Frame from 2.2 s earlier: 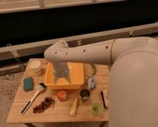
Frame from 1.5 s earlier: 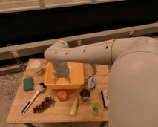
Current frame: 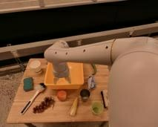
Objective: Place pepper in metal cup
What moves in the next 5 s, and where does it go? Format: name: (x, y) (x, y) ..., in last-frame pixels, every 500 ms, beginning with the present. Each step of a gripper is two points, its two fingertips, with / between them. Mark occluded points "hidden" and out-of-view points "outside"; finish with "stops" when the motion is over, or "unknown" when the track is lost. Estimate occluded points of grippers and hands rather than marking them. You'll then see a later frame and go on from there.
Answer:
robot's right gripper: (55, 83)/(70, 82) (55, 83)/(70, 82) (62, 78)/(78, 77) (76, 70)/(89, 70) (85, 65)/(97, 66) (85, 66)/(97, 65) (85, 65)/(96, 63) (88, 64)/(99, 63) (88, 64)/(99, 63) (87, 65)/(97, 64) (87, 65)/(97, 65)

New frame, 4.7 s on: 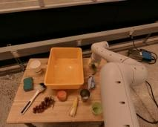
green pepper: (94, 68) (94, 68) (93, 68) (93, 68) (94, 66) (94, 67) (92, 73) (88, 82) (86, 89) stops
robot's right gripper: (87, 65)/(97, 64) (87, 65)/(97, 65) (87, 66)/(96, 65) (90, 66)/(93, 66) (91, 64)/(95, 64) (92, 63)/(96, 63) (90, 67)/(94, 67) (85, 75)/(90, 74) (84, 80)/(90, 79) (87, 82)/(92, 81) (87, 81)/(92, 81)

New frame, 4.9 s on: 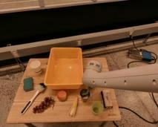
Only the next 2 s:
green pepper: (87, 90) (86, 90) (86, 90) (85, 91) (77, 93)
robot's right gripper: (87, 82)/(92, 81) (87, 80)/(92, 80) (83, 81)/(95, 81) (81, 83)/(96, 82) (80, 83)/(96, 82)

